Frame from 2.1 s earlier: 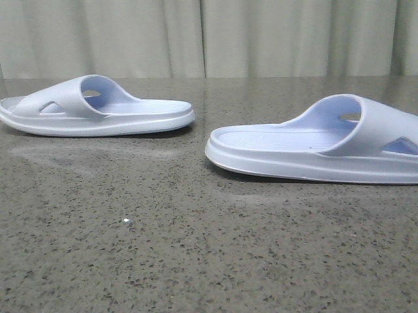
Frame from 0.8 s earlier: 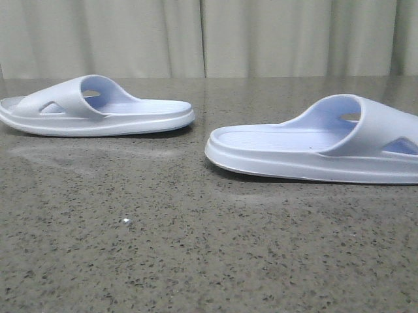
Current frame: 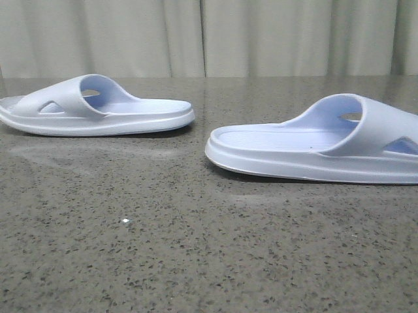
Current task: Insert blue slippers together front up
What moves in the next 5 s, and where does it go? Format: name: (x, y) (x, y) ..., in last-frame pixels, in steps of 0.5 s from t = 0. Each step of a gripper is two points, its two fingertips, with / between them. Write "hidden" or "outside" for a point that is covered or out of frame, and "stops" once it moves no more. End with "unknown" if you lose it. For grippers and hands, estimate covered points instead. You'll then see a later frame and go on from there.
light blue slipper: (96, 111) (96, 111) (96, 111) (96, 111) (96, 111) (96, 111) (96, 111) (96, 111) (89, 99) (74, 75) (73, 57)
light blue slipper: (333, 145) (333, 145) (333, 145) (332, 144) (331, 143) (330, 143) (330, 143) (330, 143) (324, 139) (314, 131) (301, 57)
left gripper: outside outside outside outside outside outside outside (16, 79)/(4, 118) (29, 86)/(13, 121) outside outside

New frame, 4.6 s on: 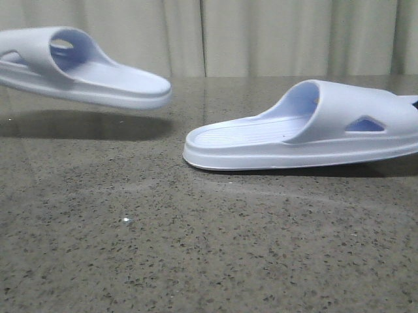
light blue slipper: (71, 70) (73, 54) (81, 51) (93, 58) (100, 72) (99, 87) (104, 93) (122, 107) (140, 122) (151, 130) (151, 130)
light blue slipper: (312, 130) (298, 38) (284, 15) (269, 37) (236, 60) (186, 76) (170, 80) (189, 87) (209, 94) (221, 99) (221, 101)
left gripper: outside outside outside outside outside (9, 26)/(1, 46) (17, 35)/(6, 56) (32, 50)/(16, 78) (48, 65)/(25, 99) (57, 74)/(31, 112) outside
right gripper: (412, 104)/(417, 125) outside outside outside (338, 59)/(351, 78) (276, 82)/(289, 98) (250, 81)/(262, 95) (273, 70)/(284, 86) (295, 60)/(307, 78) (323, 42)/(331, 58) (351, 18)/(352, 29)

